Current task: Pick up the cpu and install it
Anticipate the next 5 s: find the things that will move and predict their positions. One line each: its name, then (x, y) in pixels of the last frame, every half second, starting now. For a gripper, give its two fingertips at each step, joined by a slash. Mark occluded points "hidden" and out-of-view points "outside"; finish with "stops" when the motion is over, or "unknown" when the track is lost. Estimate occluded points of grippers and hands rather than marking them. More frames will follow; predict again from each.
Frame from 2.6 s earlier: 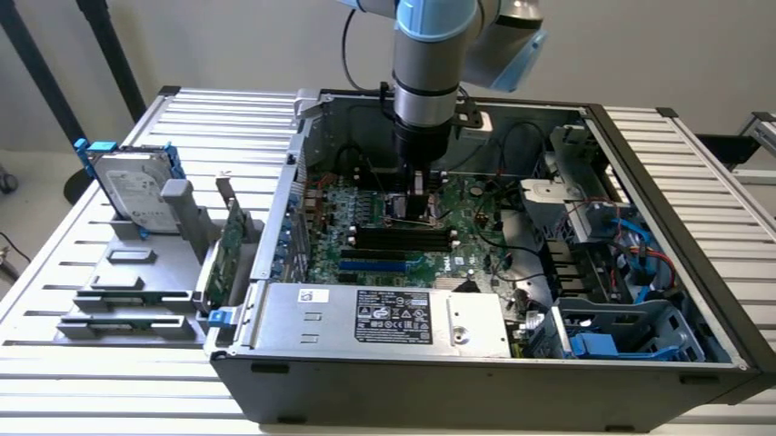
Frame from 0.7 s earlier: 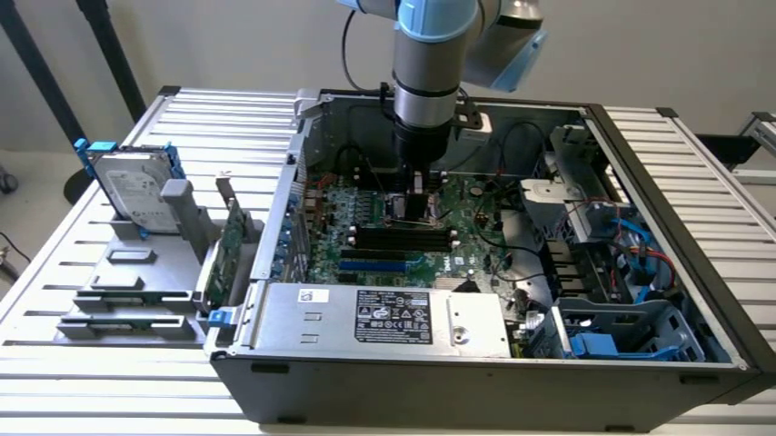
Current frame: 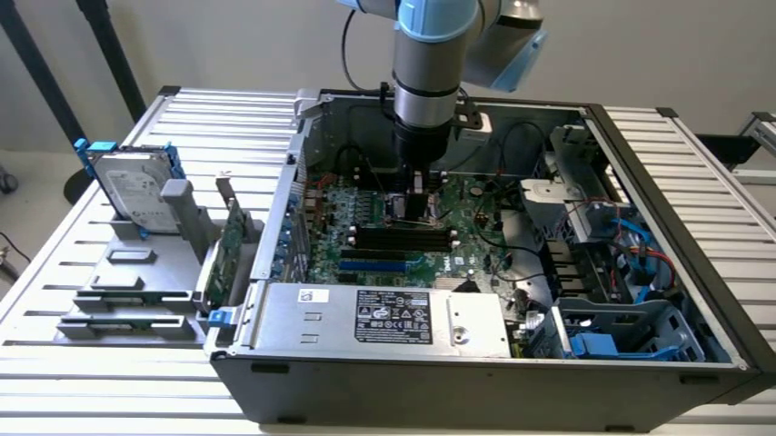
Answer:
gripper: (412, 224)/(411, 198) (412, 223)/(411, 196) (412, 220)/(411, 193) (411, 216)/(410, 189) (406, 213)/(405, 186) (396, 210)/(396, 188) (385, 205)/(386, 193) (380, 197)/(380, 196) stops

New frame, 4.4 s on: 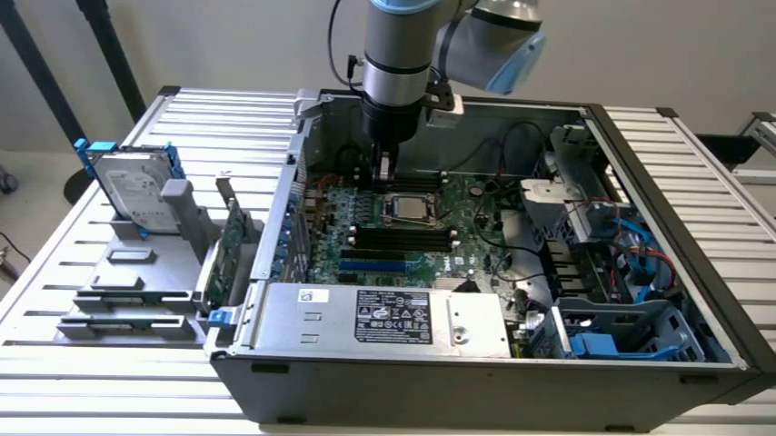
gripper: (380, 194)/(380, 194) (380, 194)/(380, 194) (383, 194)/(383, 194) (395, 194)/(395, 193) (410, 190)/(410, 189) (425, 185)/(425, 185) (441, 181)/(441, 181) (457, 179)/(457, 179) (471, 179)/(471, 179) (478, 180)/(477, 179) (478, 184)/(478, 184)

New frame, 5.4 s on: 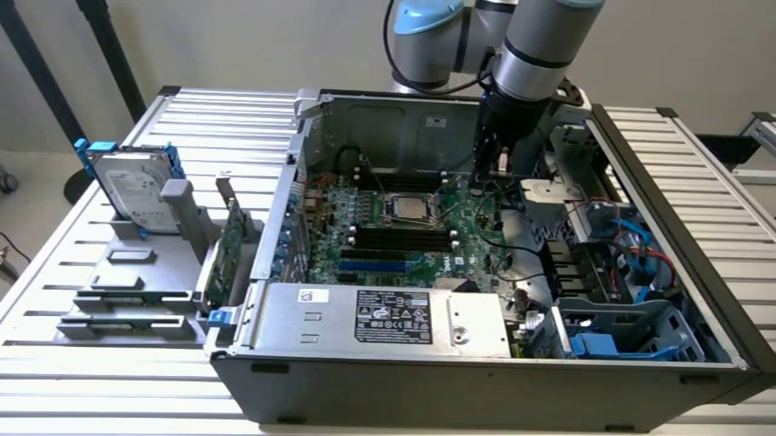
metal CPU socket locking lever: (441, 184) (441, 184) (441, 184) (441, 184) (439, 184) (437, 183) (434, 182) (430, 182) (418, 190) stops
gripper: (477, 188)/(477, 187) (475, 191)/(475, 191) (469, 191)/(469, 190) (464, 189)/(464, 189) (459, 189)/(459, 188) (455, 188)/(455, 188) (450, 188)/(450, 187) (443, 187)/(443, 187) (435, 188)/(435, 187) (428, 188)/(428, 188) (416, 189)/(416, 188)

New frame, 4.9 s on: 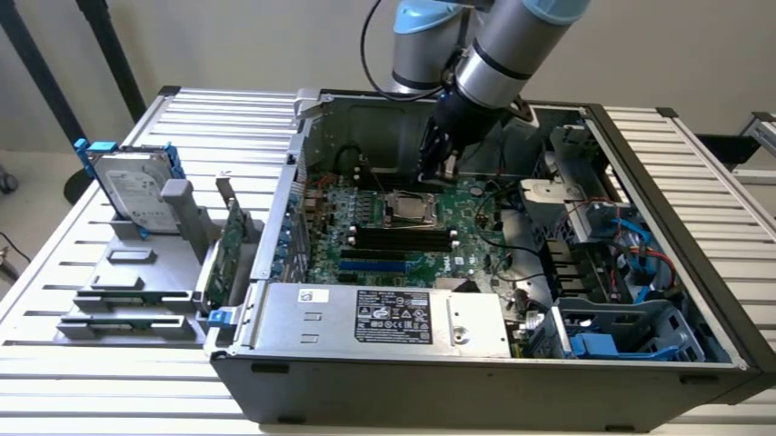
gripper: (418, 188)/(418, 188) (407, 191)/(407, 191) (400, 197)/(400, 197) (395, 202)/(395, 202) (392, 206)/(392, 205) stops

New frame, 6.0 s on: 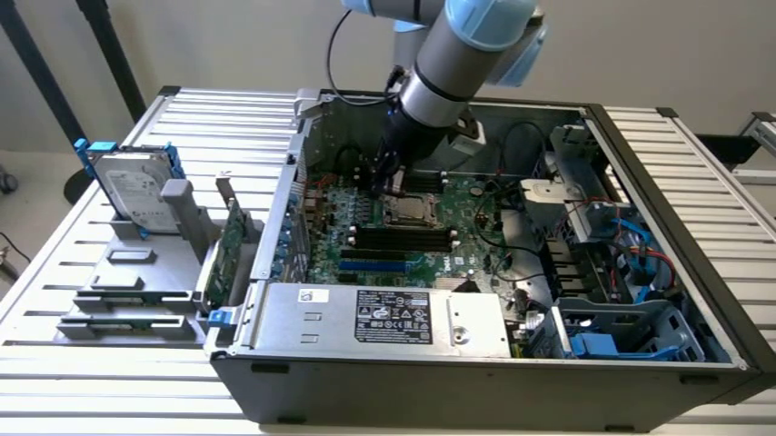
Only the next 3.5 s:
gripper: (374, 198)/(374, 198) (366, 194)/(366, 194) (360, 191)/(360, 191) (359, 191)/(359, 190) (358, 188)/(358, 188) (355, 183)/(355, 183) (353, 179)/(353, 179) (353, 177)/(353, 177)

